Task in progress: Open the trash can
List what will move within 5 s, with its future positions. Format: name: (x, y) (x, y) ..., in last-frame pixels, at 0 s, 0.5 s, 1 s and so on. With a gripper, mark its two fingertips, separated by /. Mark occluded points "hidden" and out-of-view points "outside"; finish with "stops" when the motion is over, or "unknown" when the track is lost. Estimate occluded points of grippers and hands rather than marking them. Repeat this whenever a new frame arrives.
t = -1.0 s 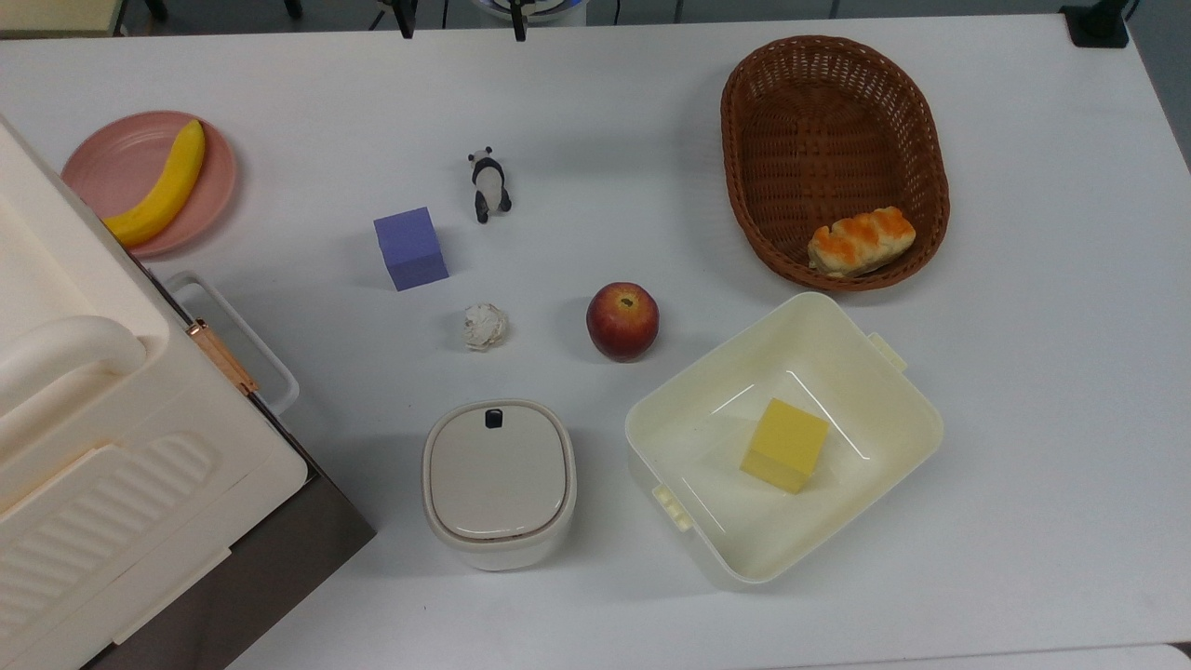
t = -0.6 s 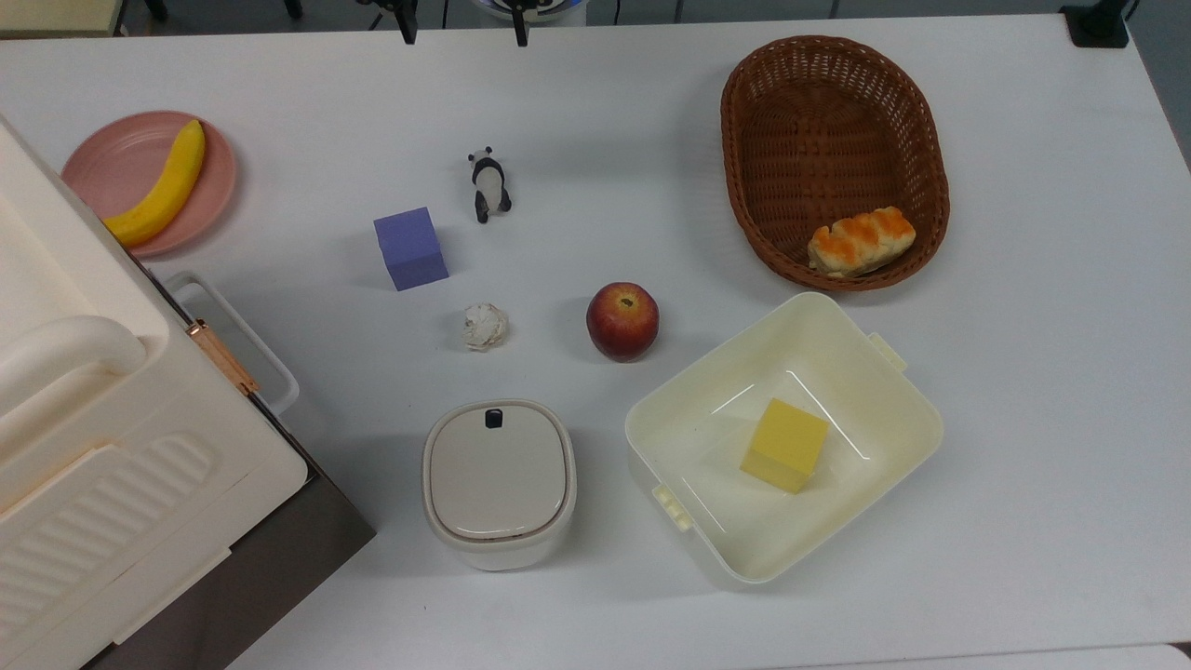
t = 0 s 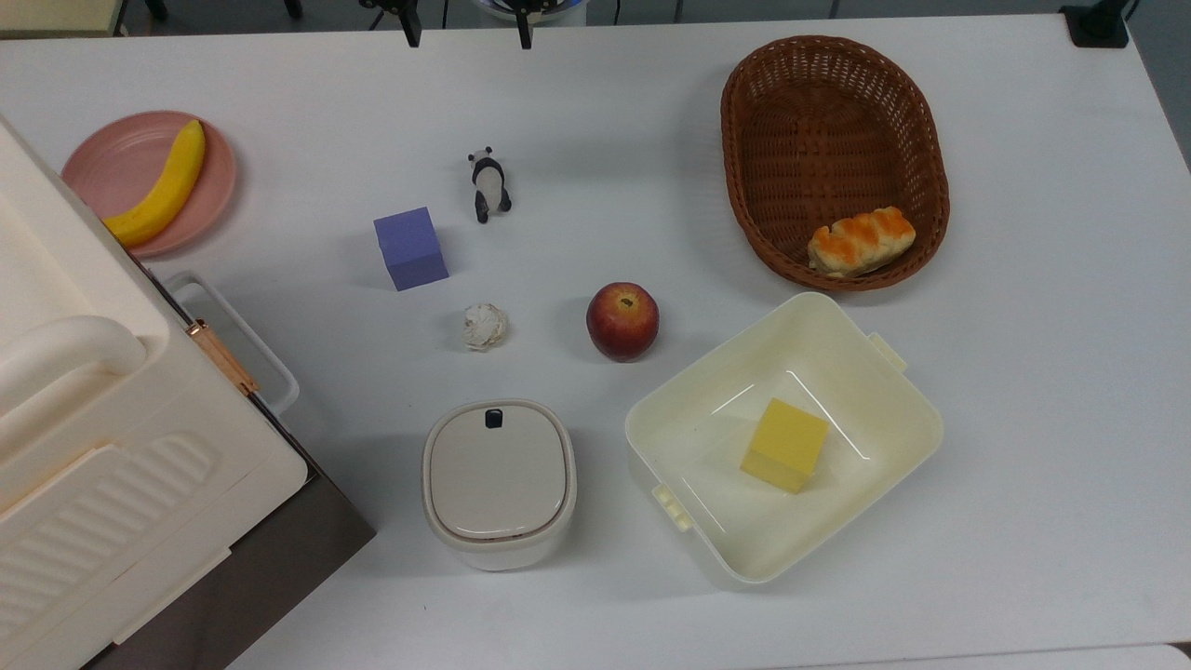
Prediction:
gripper: (423, 43)/(524, 44) (448, 85)/(497, 85) (482, 139)/(483, 139) (484, 229)/(485, 229) (477, 300)/(478, 300) (475, 339)/(477, 339) (476, 364)/(477, 364) (486, 389)/(487, 389) (490, 401)/(491, 401) (487, 410)/(488, 410) (498, 421)/(499, 421)

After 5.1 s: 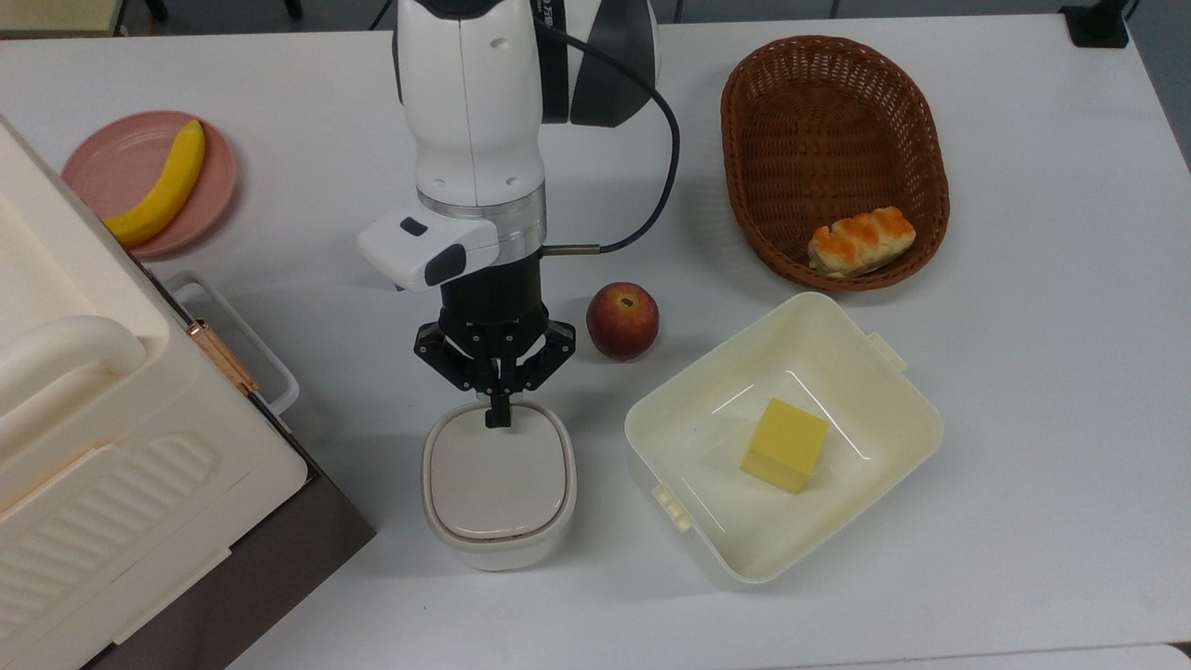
gripper: (504, 422)/(505, 422) (503, 422)/(504, 422) (497, 425)/(498, 425) (493, 426)/(494, 426) (492, 429)/(492, 429) (491, 430)/(492, 430) (464, 429)/(465, 429) (448, 372)/(450, 372) (494, 273)/(524, 274) (476, 196)/(578, 196) (448, 78)/(551, 83)

